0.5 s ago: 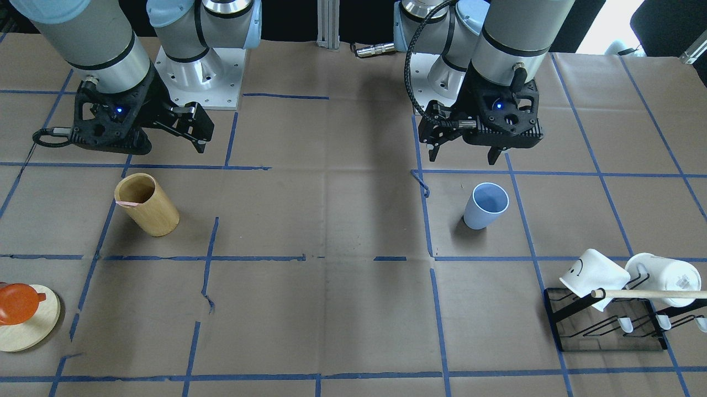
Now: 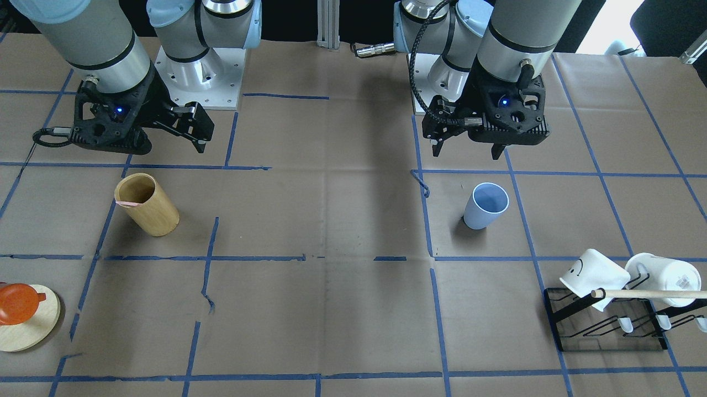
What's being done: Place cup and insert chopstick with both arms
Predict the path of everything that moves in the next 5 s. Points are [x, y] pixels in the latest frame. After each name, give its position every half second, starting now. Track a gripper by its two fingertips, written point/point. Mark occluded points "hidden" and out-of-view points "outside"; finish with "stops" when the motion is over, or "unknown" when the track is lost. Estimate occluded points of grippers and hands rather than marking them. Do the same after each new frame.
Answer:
light blue cup: [485, 205] [485, 205] [485, 205] [485, 205] [482, 205] [477, 205] [450, 212] [400, 226] [362, 234] [329, 239] [319, 240]
robot's left gripper: [491, 156]/[437, 153] [494, 159]/[441, 157] [502, 178]/[457, 179] [485, 192]/[446, 192] [482, 192]/[446, 192] [469, 199]/[458, 199] [463, 204]/[461, 204] [396, 216]/[393, 217] [320, 235]/[317, 236] [310, 234]/[304, 235] [335, 226]/[298, 230]
robot's right gripper: [201, 148]/[147, 142] [200, 148]/[147, 142] [201, 148]/[147, 142] [201, 148]/[147, 142] [201, 148]/[147, 142] [197, 149]/[142, 144] [135, 160]/[80, 159] [136, 180]/[85, 180] [145, 192]/[96, 192] [140, 208]/[95, 208] [138, 209]/[106, 209]

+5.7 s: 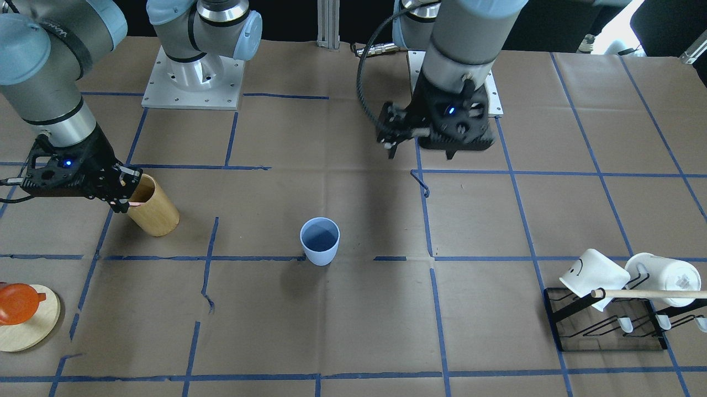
pink chopstick: [139, 205] [124, 177] [126, 159] [157, 167] hidden hidden hidden [308, 247] stops
robot's left gripper: [455, 149]/[402, 147] [493, 130]/[441, 128] [499, 132]/[448, 131] [504, 132]/[452, 132] stops
robot's right gripper: [123, 208]/[119, 208] [101, 187]/[97, 187] [98, 160]/[93, 160] [210, 201]/[205, 201] [305, 244]/[301, 243] [314, 253]/[310, 252] [318, 253]/[303, 250] [313, 227]/[259, 219] [237, 151]/[177, 145] [213, 139]/[157, 132] [197, 147]/[142, 138]

